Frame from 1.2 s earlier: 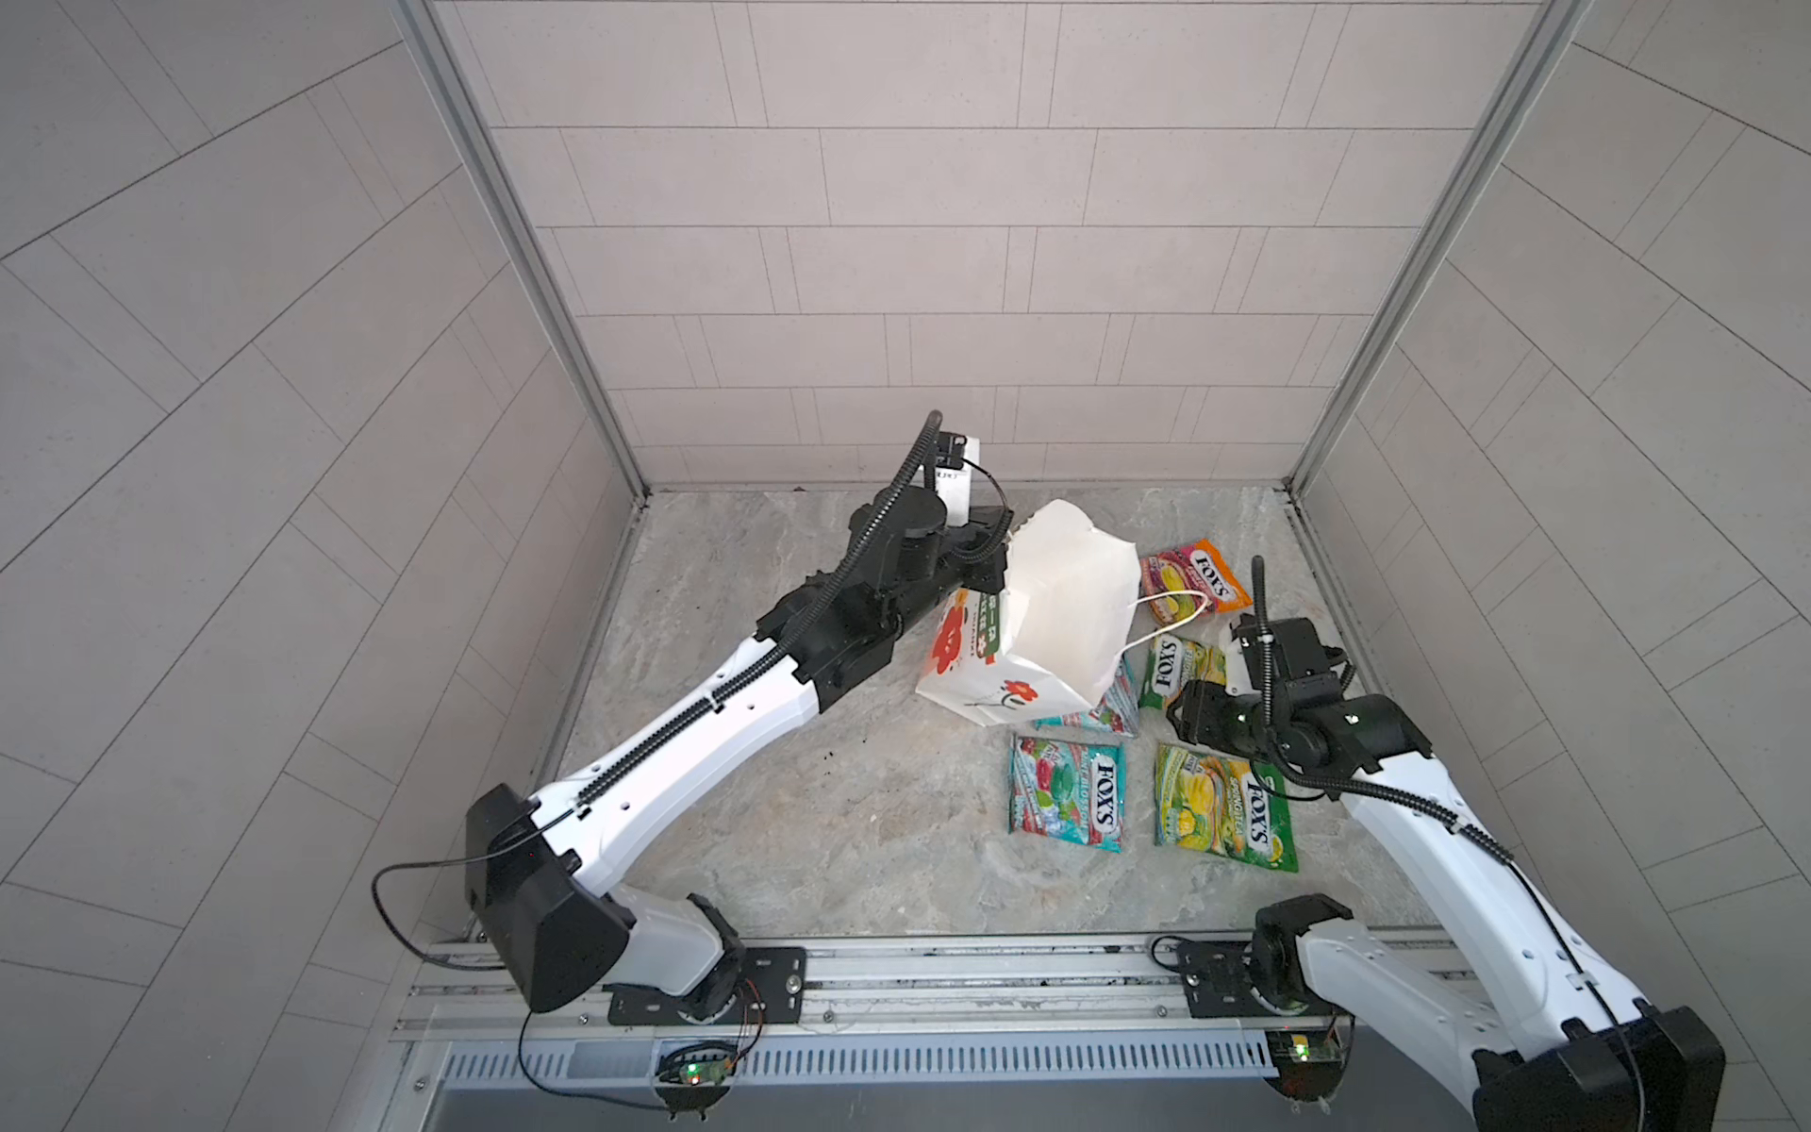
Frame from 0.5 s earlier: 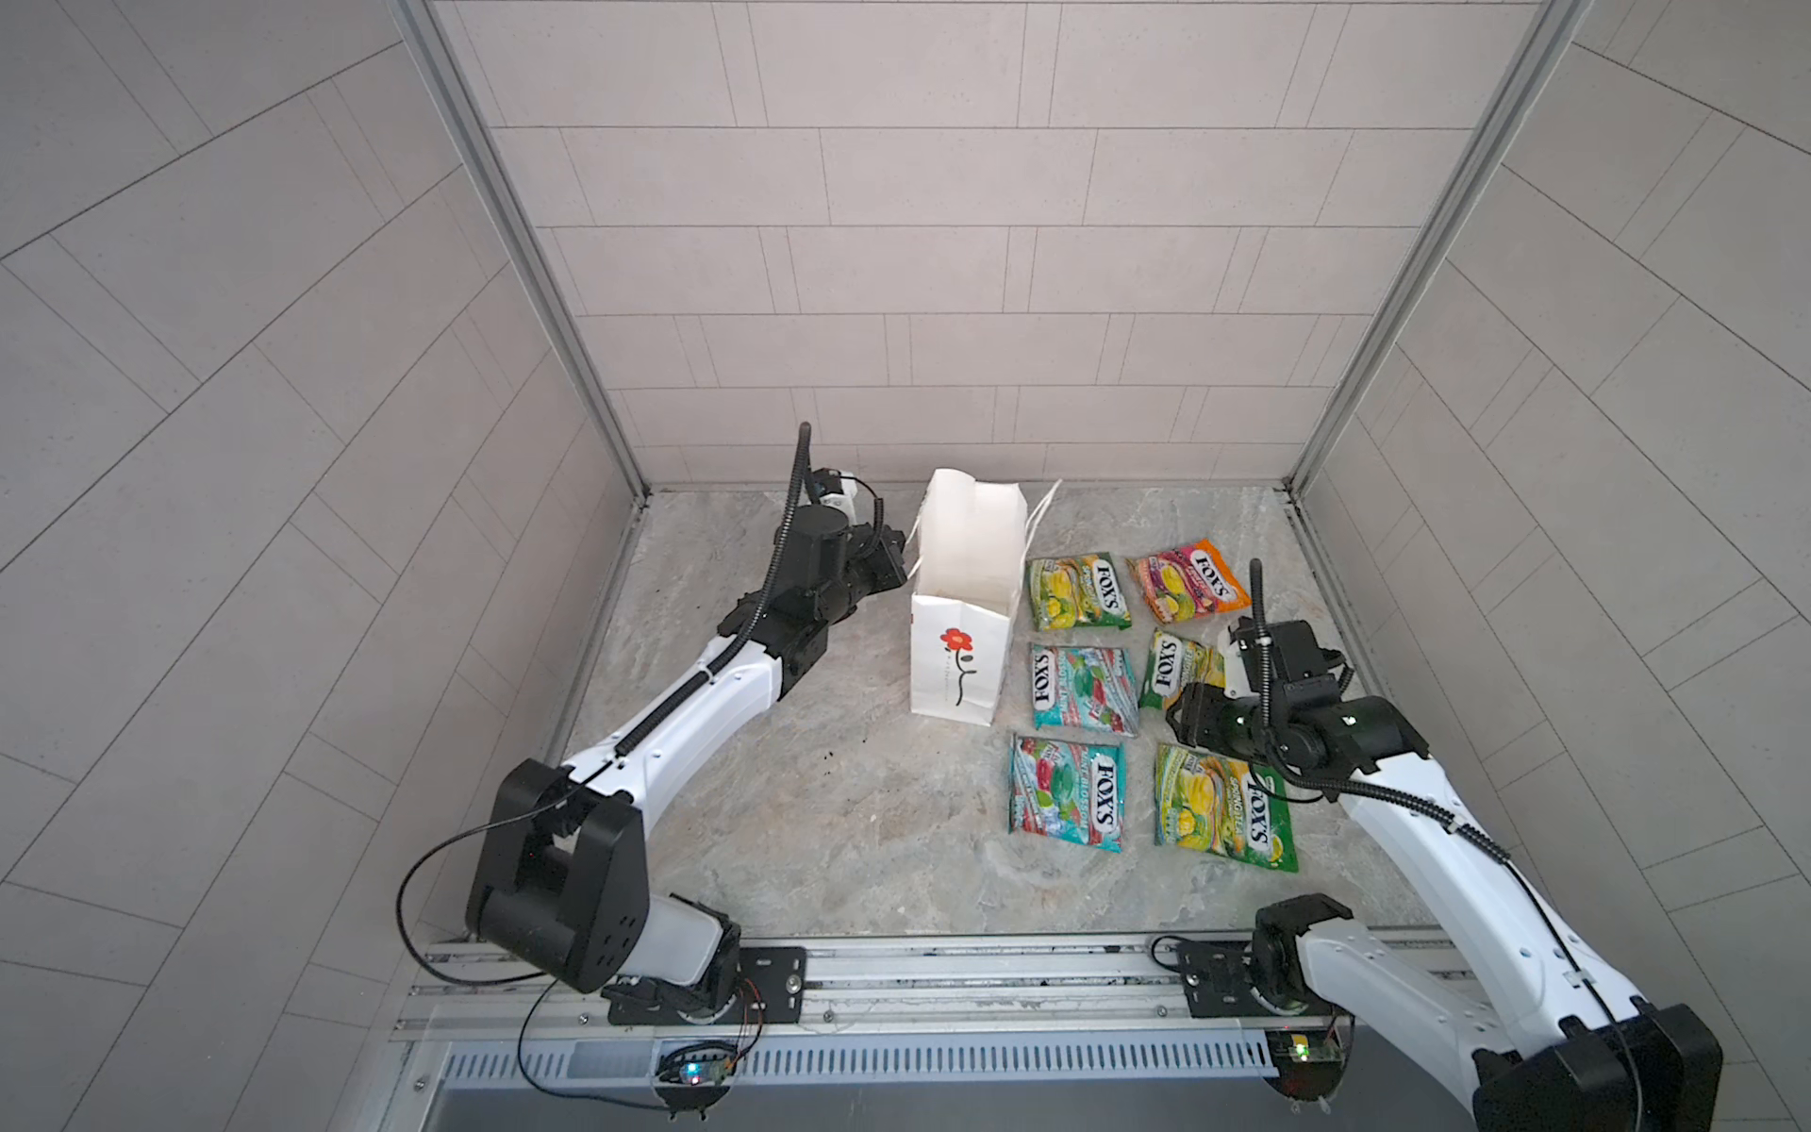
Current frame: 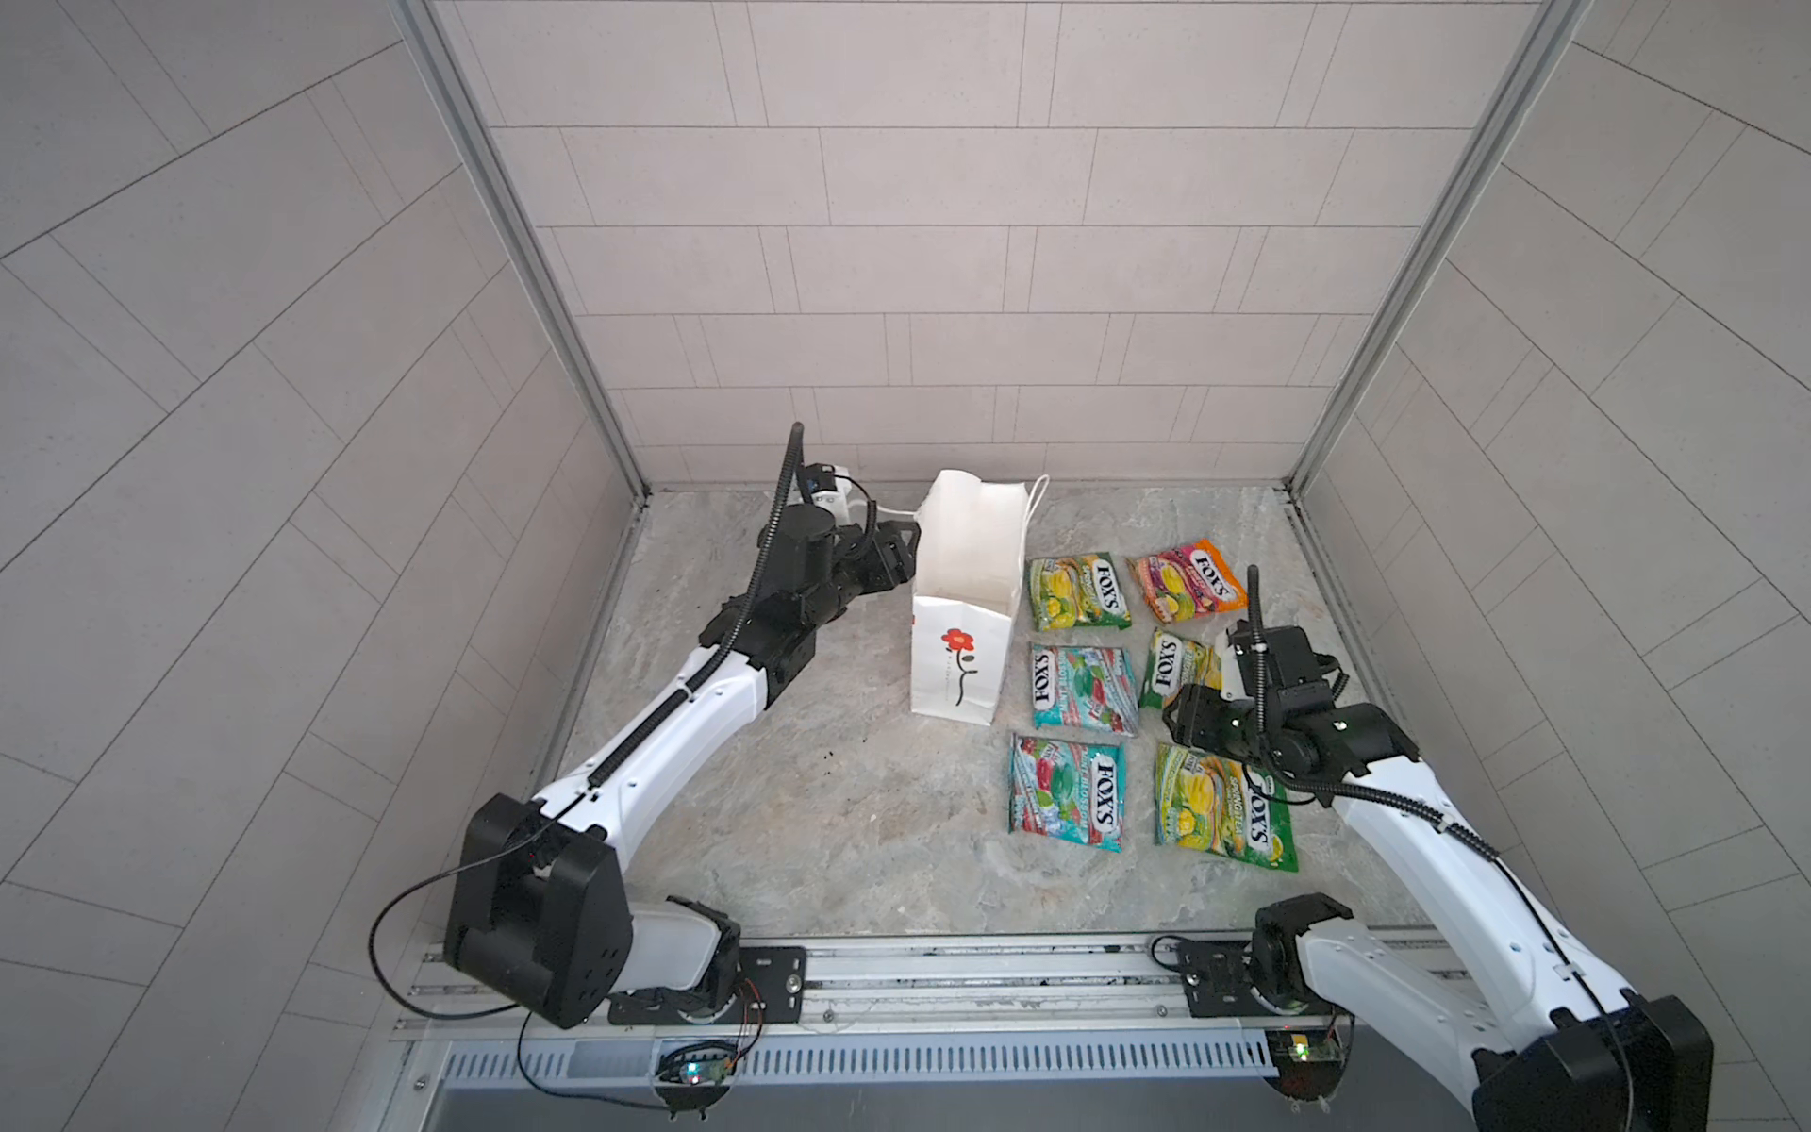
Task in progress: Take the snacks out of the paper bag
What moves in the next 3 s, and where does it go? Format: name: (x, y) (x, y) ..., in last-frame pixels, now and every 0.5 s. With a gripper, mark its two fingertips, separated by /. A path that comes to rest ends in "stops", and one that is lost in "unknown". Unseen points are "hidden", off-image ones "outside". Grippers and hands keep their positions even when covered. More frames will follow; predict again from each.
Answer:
left gripper: (923, 574)/(917, 535) (880, 591)/(874, 546) (778, 637)/(809, 611) (708, 656)/(787, 646) (697, 656)/(779, 647) (684, 667)/(773, 657) (688, 640)/(775, 631)
right gripper: (1166, 733)/(1174, 699) (1157, 685)/(1177, 651) (1177, 654)/(1208, 620) (1195, 645)/(1260, 632) (1189, 645)/(1264, 644) stops

